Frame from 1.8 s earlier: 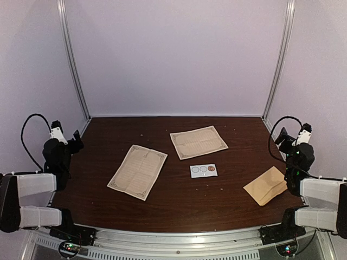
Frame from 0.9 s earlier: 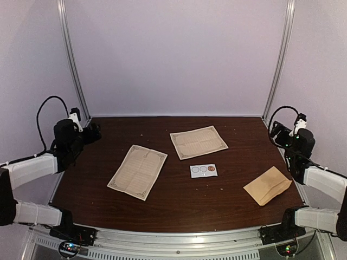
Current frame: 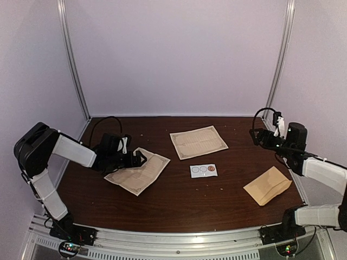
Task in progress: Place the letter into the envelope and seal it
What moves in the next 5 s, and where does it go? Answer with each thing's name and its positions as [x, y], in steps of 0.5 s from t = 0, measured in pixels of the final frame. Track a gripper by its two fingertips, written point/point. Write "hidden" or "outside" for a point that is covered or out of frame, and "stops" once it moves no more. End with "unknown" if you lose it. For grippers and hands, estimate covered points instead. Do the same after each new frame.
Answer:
cream letter sheet: [138, 171] [141, 177] [143, 183] [146, 188] [146, 188] [146, 188] [147, 188] [137, 166] [155, 139] [174, 119] [176, 120]
robot's left gripper: [132, 162]/[147, 159] [145, 169]/[159, 171] [155, 166]/[169, 172] [118, 167]/[132, 165] [117, 175]/[126, 172] [120, 178]/[125, 176] [122, 178]/[123, 177] [122, 154]/[122, 154] [133, 110]/[133, 110] [150, 105]/[150, 105] [146, 106]/[146, 106]
robot's right gripper: [250, 131]/[263, 134] [238, 134]/[252, 136] [225, 140]/[238, 142] [215, 147]/[226, 150] [212, 152]/[223, 155] [211, 153]/[222, 156] [211, 153]/[223, 155] [213, 147]/[225, 150] [207, 141]/[216, 145] [206, 137]/[212, 142] [209, 133]/[211, 135]

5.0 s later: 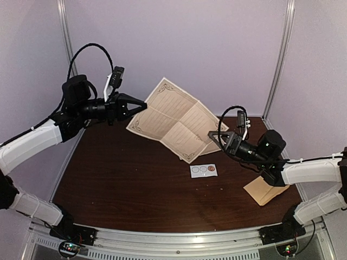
cream letter sheet: [176, 120] [177, 119] [177, 120] [181, 121] [185, 121] [182, 123] [177, 125] [175, 130] [178, 138] [179, 144] [179, 145]
robot's left gripper: [146, 105]/[146, 105] [146, 105]/[146, 105] [146, 106]/[146, 106] [146, 106]/[146, 106] [145, 103]/[145, 109] [120, 95]/[129, 96] [127, 110]/[136, 111] [159, 124]/[160, 131] [164, 129]/[163, 137] [168, 132]/[165, 139] [168, 135]/[166, 139]
robot's right gripper: [209, 133]/[211, 136] [207, 134]/[208, 136] [202, 136]/[203, 136] [201, 137]/[201, 137] [204, 135]/[204, 135] [205, 136]/[205, 136] [201, 137]/[201, 137] [197, 138]/[197, 138] [194, 140]/[194, 140] [188, 145]/[188, 145] [188, 145]/[188, 145]

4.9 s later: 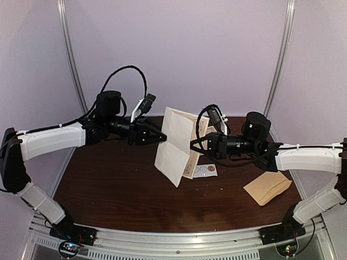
cream letter sheet: [179, 145] [179, 144] [180, 142] [181, 135] [179, 129] [179, 130] [179, 129] [179, 130] [179, 138] [179, 146] [178, 148]
robot's left gripper: [168, 135]/[166, 139] [169, 139]/[168, 140] [168, 140]/[168, 140] [168, 133]/[168, 133] [165, 129]/[165, 129] [165, 130]/[165, 130] [165, 128]/[164, 132] [165, 131]/[165, 131] [167, 135]/[167, 135] [170, 138]/[170, 138] [170, 139]/[170, 139]
robot's right gripper: [188, 145]/[188, 145] [188, 144]/[188, 144] [190, 141]/[190, 140] [217, 128]/[215, 125] [199, 137]/[201, 133] [193, 135]/[193, 134] [194, 130]/[194, 130] [195, 129]/[196, 128] [200, 116]/[208, 109] [178, 135]/[191, 121] [168, 154]/[183, 135]

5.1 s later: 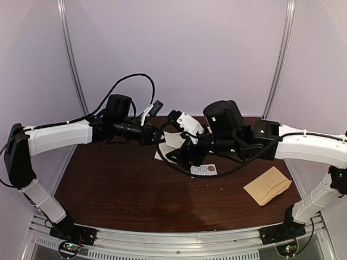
cream letter sheet: [178, 148] [181, 152] [182, 161] [182, 164] [182, 163] [183, 163] [182, 163] [181, 162] [181, 161] [177, 154] [175, 151]
robot's left gripper: [170, 139]/[170, 139] [170, 137]/[170, 138] [174, 149]/[174, 149] [174, 151]/[174, 151] [174, 151]/[174, 151] [170, 140]/[170, 150] [162, 121]/[162, 132] [172, 142]/[172, 146] [173, 146]/[173, 146] [167, 136]/[167, 136] [167, 135]/[167, 135]
robot's right gripper: [167, 155]/[182, 135] [183, 133]/[193, 121] [187, 145]/[191, 138] [187, 152]/[189, 149] [187, 155]/[187, 154] [188, 154]/[188, 154] [188, 155]/[188, 155] [187, 154]/[187, 154] [186, 153]/[186, 152] [190, 151]/[193, 147] [192, 147]/[192, 147]

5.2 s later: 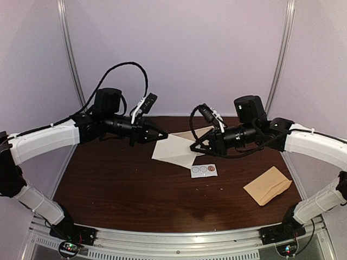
cream letter sheet: [175, 151] [177, 155] [178, 159] [185, 143] [187, 116] [181, 117] [181, 118] [176, 116] [135, 103] [123, 100] [122, 101]
robot's left gripper: [167, 136]/[167, 136] [171, 145]/[171, 145] [172, 142]/[171, 145] [149, 112]/[157, 119] [165, 123]/[167, 128] [168, 120]/[168, 122] [170, 122]/[170, 122] [170, 118]/[170, 118] [124, 102]/[124, 102] [115, 103]/[115, 103] [116, 105]/[116, 105]
robot's right gripper: [191, 148]/[194, 145] [180, 148]/[182, 145] [178, 152]/[178, 152] [190, 132]/[190, 132] [193, 109]/[193, 109] [188, 112]/[188, 112] [188, 111]/[188, 111] [194, 115]/[202, 111] [225, 136]/[243, 141] [247, 161]/[264, 171] [248, 172]/[264, 182]

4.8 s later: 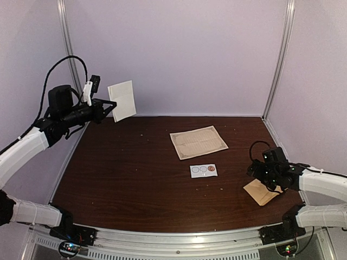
brown envelope: [267, 186] [263, 185] [256, 185] [236, 193] [217, 200] [205, 205] [203, 205] [205, 206] [208, 209] [218, 205] [219, 204]
robot's right gripper: [249, 168]/[265, 179] [245, 176]/[261, 185] [236, 175]/[251, 184] [214, 186]/[230, 192] [192, 200]/[208, 203] [180, 206]/[195, 206] [185, 201]/[202, 201] [211, 194]/[229, 198] [205, 190]/[222, 193] [194, 184]/[210, 186] [194, 183]/[211, 183]

